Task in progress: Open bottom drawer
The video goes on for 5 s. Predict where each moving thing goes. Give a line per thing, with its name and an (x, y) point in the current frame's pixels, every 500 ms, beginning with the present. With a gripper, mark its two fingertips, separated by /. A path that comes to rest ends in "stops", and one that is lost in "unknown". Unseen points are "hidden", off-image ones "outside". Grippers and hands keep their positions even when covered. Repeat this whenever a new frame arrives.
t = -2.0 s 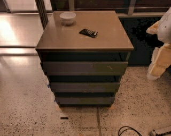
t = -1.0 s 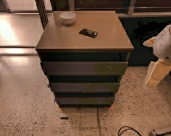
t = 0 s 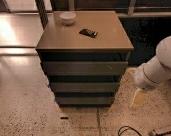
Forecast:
robot gripper: (128, 70)/(131, 110) (125, 75)/(129, 113) (122, 80)/(125, 118) (117, 86)/(121, 122) (113, 91)/(117, 127) (110, 99)/(111, 132) (107, 103)/(105, 134) (105, 104)/(104, 134) (104, 105)/(103, 133) (103, 106)/(102, 132) (102, 105)/(101, 130)

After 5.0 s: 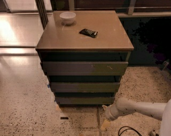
gray bottom drawer: (85, 99) (85, 99) (85, 99) (85, 99) (85, 99) (85, 99) (85, 99) (85, 99) (85, 99) (85, 102) (85, 103)
robot gripper: (102, 105)/(101, 130) (101, 102)/(100, 125) (100, 100)/(99, 122) (98, 99)/(98, 121) (97, 97)/(97, 118) (97, 96)/(96, 115) (97, 94)/(96, 113) (97, 95)/(96, 115) (96, 96)/(96, 115) (95, 99)/(95, 119) (94, 101)/(95, 121)

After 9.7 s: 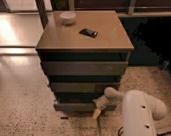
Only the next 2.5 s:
gray bottom drawer: (85, 103) (85, 103) (85, 106) (85, 109) (85, 110) (85, 111)
robot gripper: (93, 100)/(94, 119) (95, 101)/(96, 119) (96, 105)/(97, 124) (97, 110)/(97, 130) (96, 114)/(98, 134) (96, 115)/(98, 135)

